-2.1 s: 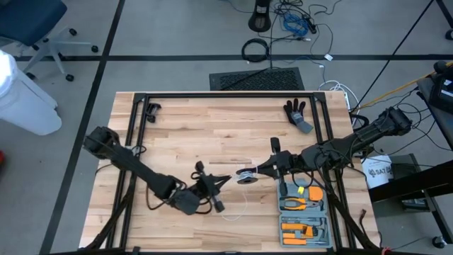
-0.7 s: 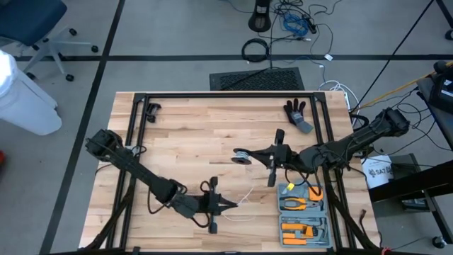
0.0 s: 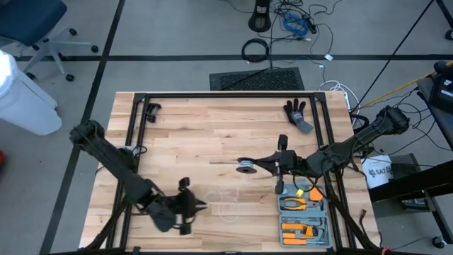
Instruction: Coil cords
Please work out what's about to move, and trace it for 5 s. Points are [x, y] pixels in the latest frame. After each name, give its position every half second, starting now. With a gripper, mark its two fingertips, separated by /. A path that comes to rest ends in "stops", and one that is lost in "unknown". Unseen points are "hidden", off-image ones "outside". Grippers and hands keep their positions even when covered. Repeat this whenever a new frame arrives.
black cord spool: [246, 166] [246, 166] [246, 167] [246, 168] [247, 165] [249, 164] [251, 164] [251, 164] [246, 161] [239, 156] [238, 152]
robot's left gripper: [206, 204]/[206, 208] [203, 190]/[204, 198] [218, 180]/[220, 188] [228, 176]/[234, 189] [234, 176]/[239, 189] [242, 174]/[245, 187] [242, 176]/[244, 184] [238, 176]/[238, 176] [214, 173]/[214, 173] [227, 178]/[227, 178] [240, 193]/[240, 193]
robot's right gripper: [253, 162]/[253, 162] [253, 161]/[253, 161] [253, 163]/[253, 163] [253, 164]/[253, 164] [254, 161]/[254, 161] [258, 160]/[258, 160] [259, 160]/[259, 160] [258, 158]/[258, 158] [257, 157]/[257, 157] [242, 152]/[242, 152] [247, 144]/[247, 144]

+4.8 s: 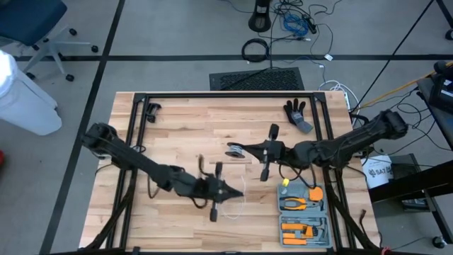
black cord spool: [235, 150] [243, 154] [248, 156] [248, 158] [248, 159] [248, 159] [248, 159] [245, 158] [239, 152] [240, 148] [248, 154]
robot's left gripper: [243, 195]/[243, 195] [230, 183]/[230, 184] [228, 175]/[230, 188] [241, 173]/[245, 186] [239, 161]/[245, 172] [243, 162]/[246, 168] [239, 162]/[239, 162] [218, 158]/[218, 158] [234, 170]/[234, 170] [234, 180]/[234, 180] [225, 175]/[226, 185]
robot's right gripper: [243, 147]/[243, 147] [253, 148]/[253, 148] [255, 153]/[255, 153] [255, 154]/[255, 154] [255, 154]/[255, 154] [255, 155]/[255, 155] [255, 155]/[255, 155] [252, 154]/[252, 154] [244, 148]/[244, 148] [249, 141]/[249, 141] [254, 150]/[254, 150]

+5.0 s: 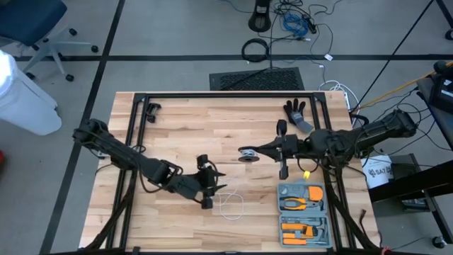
black cord spool: [248, 154] [248, 159] [251, 168] [251, 168] [250, 166] [250, 165] [243, 166] [240, 150] [240, 155] [249, 169] [257, 174]
robot's left gripper: [225, 175]/[226, 185] [238, 167]/[241, 180] [244, 173]/[249, 186] [249, 171]/[252, 183] [250, 171]/[251, 173] [237, 169]/[237, 170] [226, 172]/[226, 172] [242, 190]/[242, 191] [233, 185]/[235, 199] [216, 189]/[218, 203] [211, 182]/[212, 195]
robot's right gripper: [254, 150]/[254, 150] [255, 155]/[255, 155] [257, 163]/[257, 163] [257, 163]/[257, 163] [256, 159]/[256, 159] [256, 161]/[256, 161] [249, 160]/[249, 160] [247, 144]/[247, 144] [247, 151]/[247, 151] [254, 164]/[254, 164] [262, 168]/[262, 168]

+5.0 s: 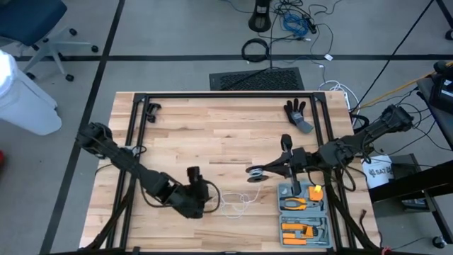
black cord spool: [257, 174] [257, 174] [257, 174] [256, 172] [255, 167] [254, 165] [254, 166] [254, 166] [254, 165] [253, 163] [252, 160]
white cord: [236, 200] [235, 200] [234, 200] [230, 197] [225, 197] [224, 198] [225, 198] [226, 198] [226, 197] stops
robot's left gripper: [211, 182]/[212, 195] [215, 181]/[212, 192] [214, 183]/[213, 186] [195, 182]/[195, 182] [176, 182]/[176, 183] [194, 178]/[198, 192] [231, 171]/[237, 186] [245, 175]/[250, 189] [251, 176]/[253, 185] [250, 178]/[250, 178] [225, 169]/[225, 169]
robot's right gripper: [262, 168]/[262, 168] [263, 168]/[263, 168] [263, 168]/[263, 168] [263, 168]/[263, 168] [261, 162]/[261, 162] stops

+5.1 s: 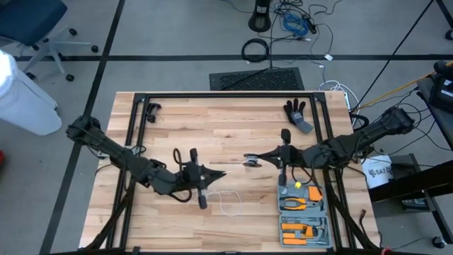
black cord spool: [252, 160] [245, 150] [244, 148] [248, 153] [254, 158] [257, 171] stops
white cord: [226, 193] [229, 193] [220, 202] [217, 203] stops
robot's left gripper: [226, 172]/[226, 173] [247, 192]/[247, 192] [251, 195]/[251, 195] [241, 185]/[241, 185] [228, 181]/[228, 183] [225, 184]/[226, 196] [234, 187]/[234, 202] [241, 178]/[244, 191] [245, 180]/[247, 193] [246, 180]/[247, 187] [246, 186]/[246, 190]
robot's right gripper: [258, 156]/[258, 156] [252, 146]/[252, 146] [250, 147]/[250, 147] [256, 151]/[256, 151] [261, 156]/[261, 156] [262, 164]/[262, 164] [264, 170]/[264, 170] stops

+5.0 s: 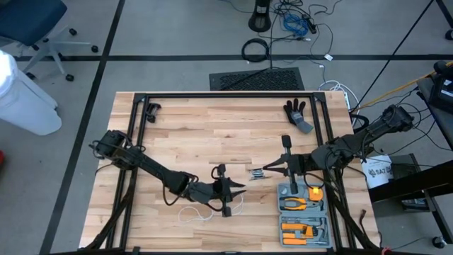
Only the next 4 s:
robot's left gripper: [246, 186]/[246, 190] [245, 184]/[246, 194] [239, 181]/[241, 191] [240, 178]/[242, 187] [241, 181]/[242, 186] [241, 177]/[243, 187] [241, 176]/[244, 186] [243, 177]/[245, 186] [244, 180]/[244, 180]

